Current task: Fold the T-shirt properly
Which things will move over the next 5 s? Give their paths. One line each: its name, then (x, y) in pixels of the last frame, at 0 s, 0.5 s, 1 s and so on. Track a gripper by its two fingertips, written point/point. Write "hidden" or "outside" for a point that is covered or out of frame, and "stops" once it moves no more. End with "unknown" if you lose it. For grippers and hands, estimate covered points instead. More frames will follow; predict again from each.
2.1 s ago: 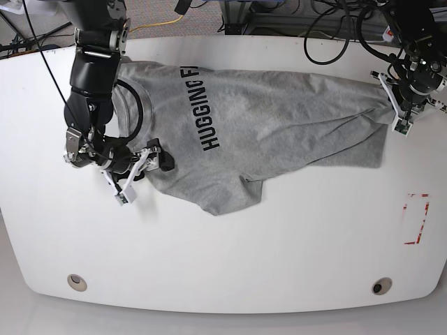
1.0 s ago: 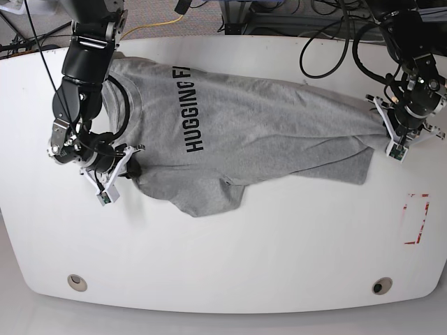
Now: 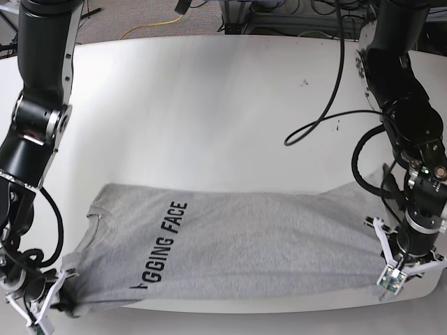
grey T-shirt: (234, 244) (227, 230) (219, 207) (217, 184) (231, 166) (234, 159) (236, 152) (237, 149) (237, 148) (236, 147) (235, 143)
robot's left gripper: (398, 289)/(396, 288) (428, 319)/(426, 318) (401, 268)/(399, 267) (375, 182)/(373, 181) (377, 132)/(375, 131) (370, 112)/(368, 110) (378, 115)/(359, 104) (388, 89)/(370, 78) (406, 99)/(389, 86) (400, 108)/(380, 101) (397, 102)/(379, 93)
robot's right gripper: (66, 310)/(65, 311) outside (47, 254)/(46, 254) (69, 173)/(68, 173) (81, 127)/(80, 127) (99, 111)/(99, 111) (99, 109)/(99, 109) (99, 107)/(99, 107) (102, 108)/(101, 108) (98, 100)/(97, 100) (98, 86)/(94, 86)

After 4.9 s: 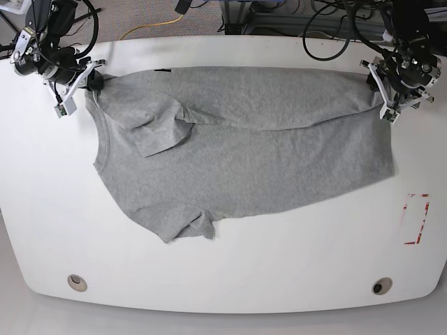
grey T-shirt: (235, 144) (238, 142) (239, 142) (239, 142) (238, 141) (235, 136) (235, 132) (235, 128) stops
robot's left gripper: (394, 104)/(376, 95) (407, 108)/(389, 99) (414, 123)/(394, 114) (430, 113)/(410, 107) (418, 113)/(398, 106) (401, 81)/(383, 74) (406, 76)/(387, 69) (415, 108)/(395, 102) (399, 112)/(380, 106) (389, 93)/(371, 86) (384, 91)/(383, 91)
robot's right gripper: (99, 87)/(98, 88) (91, 87)/(70, 91) (112, 88)/(89, 94) (116, 78)/(95, 81) (107, 83)/(106, 83) (95, 79)/(94, 79) (93, 76)/(86, 78) (97, 75)/(82, 78) (100, 77)/(84, 80) stops

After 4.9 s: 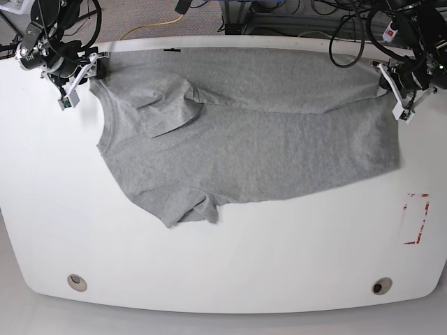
robot's left gripper: (384, 90)/(383, 89) (387, 106)/(385, 105) (381, 90)/(374, 85) (395, 114)/(380, 105) (409, 110)/(393, 103) (388, 98)/(374, 90) (385, 94)/(370, 85) (386, 98)/(372, 89) (386, 95)/(372, 86) (384, 92)/(373, 85) (379, 88)/(377, 88)

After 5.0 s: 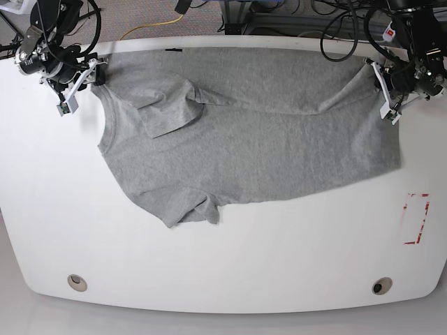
robot's left gripper: (379, 88)/(377, 88) (381, 100)/(379, 99) (387, 116)/(386, 116) (395, 128)/(393, 127) (400, 141)/(398, 140) (413, 155)/(396, 145) (418, 126)/(401, 117) (403, 101)/(386, 90) (405, 90)/(389, 81) (401, 82)/(384, 71) (413, 78)/(397, 68)
robot's right gripper: (101, 83)/(85, 86) (101, 83)/(85, 86) (103, 83)/(88, 86) (103, 85)/(88, 88) (103, 85)/(88, 88) (101, 93)/(85, 96) (112, 87)/(86, 92) (123, 68)/(97, 72) (111, 69)/(109, 69) (90, 73)/(88, 74) (99, 71)/(75, 77)

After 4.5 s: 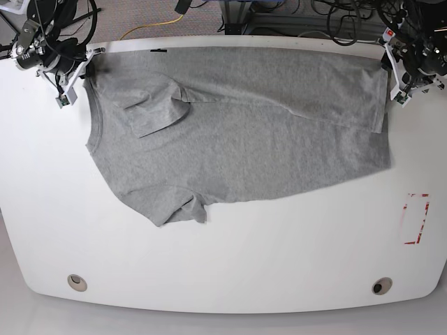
robot's left gripper: (401, 82)/(384, 71) (413, 78)/(397, 68) (405, 99)/(387, 90) (396, 122)/(377, 114) (404, 160)/(385, 155) (404, 155)/(385, 151) (404, 152)/(385, 147) (413, 165)/(380, 163) (395, 166)/(367, 168) (387, 168)/(367, 171) (381, 176)/(381, 176)
robot's right gripper: (90, 73)/(88, 74) (99, 71)/(75, 77) (99, 92)/(74, 99) (117, 130)/(92, 137) (111, 189)/(90, 190) (121, 199)/(103, 197) (140, 199)/(123, 197) (135, 196)/(134, 195) (135, 195)/(134, 195) (134, 195)/(133, 195) (137, 199)/(136, 199)

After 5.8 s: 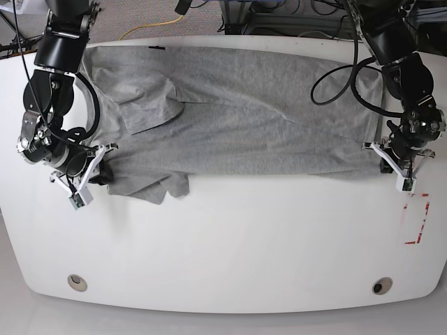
grey T-shirt: (231, 119) (232, 108) (234, 98) (235, 91) stops
robot's left gripper: (386, 175)/(386, 175) (395, 164)/(395, 164) (396, 137)/(395, 137) (404, 126)/(392, 123) (413, 148)/(394, 144) (412, 146)/(394, 142) (414, 143)/(394, 140) (407, 144)/(383, 143) (389, 138)/(382, 137) (393, 145)/(392, 145) (412, 135)/(390, 135)
robot's right gripper: (110, 179)/(109, 179) (109, 139)/(107, 140) (121, 105)/(120, 105) (119, 95)/(89, 104) (135, 126)/(106, 136) (156, 144)/(131, 150) (159, 143)/(156, 143) stops

